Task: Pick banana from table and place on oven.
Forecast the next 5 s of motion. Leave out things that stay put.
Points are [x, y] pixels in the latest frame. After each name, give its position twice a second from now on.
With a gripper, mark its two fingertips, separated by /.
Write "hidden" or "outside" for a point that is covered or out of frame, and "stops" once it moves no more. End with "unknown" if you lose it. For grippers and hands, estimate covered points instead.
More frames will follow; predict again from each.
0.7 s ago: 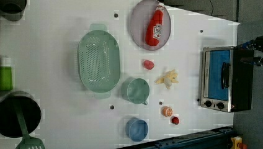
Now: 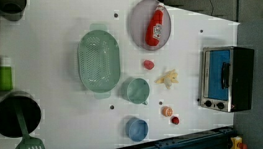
peeled toy banana: [168, 79] [168, 79] [168, 79] [168, 79] [169, 78] [172, 77] [191, 70] [230, 64] [255, 66] [254, 71] [249, 76]
black robot gripper: outside outside outside [173, 71]/[183, 83] [166, 75]/[175, 84] [167, 77]/[174, 82] [183, 72]/[188, 76] [222, 66]/[227, 69] [249, 65]/[254, 68] [249, 68]/[255, 73] [244, 72]/[250, 80]

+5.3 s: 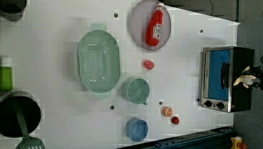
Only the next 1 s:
black robot gripper: [241, 74]/[248, 83] [249, 74]/[254, 87] outside

